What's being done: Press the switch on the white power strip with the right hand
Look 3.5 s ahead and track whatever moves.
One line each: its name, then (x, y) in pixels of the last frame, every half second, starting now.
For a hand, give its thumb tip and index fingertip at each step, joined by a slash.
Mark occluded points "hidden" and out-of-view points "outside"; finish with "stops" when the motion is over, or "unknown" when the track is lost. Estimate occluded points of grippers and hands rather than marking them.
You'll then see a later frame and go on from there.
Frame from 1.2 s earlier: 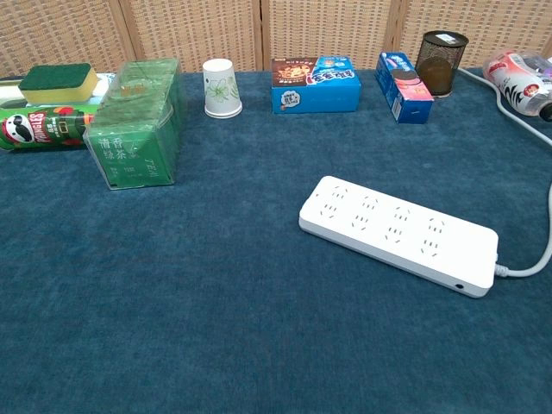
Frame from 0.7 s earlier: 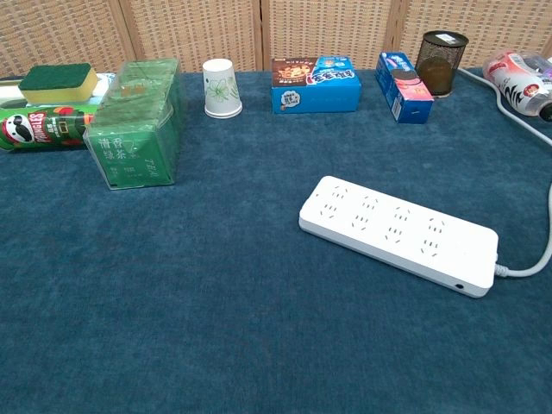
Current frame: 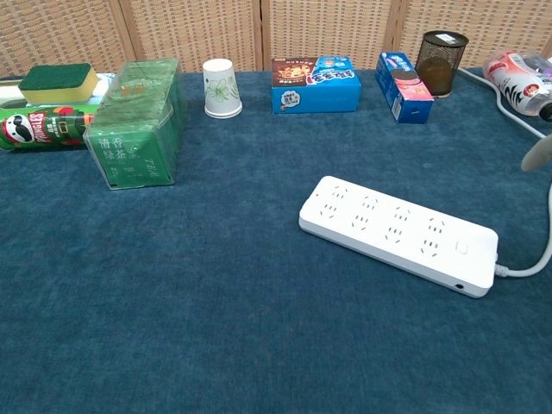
silver and black robot hand: (550, 190)/(525, 167) (540, 235)/(487, 217) (504, 249)/(457, 234) (502, 254)/(458, 241) (505, 258)/(462, 248) (500, 258)/(462, 251) (503, 210)/(460, 200) (543, 123)/(498, 100)

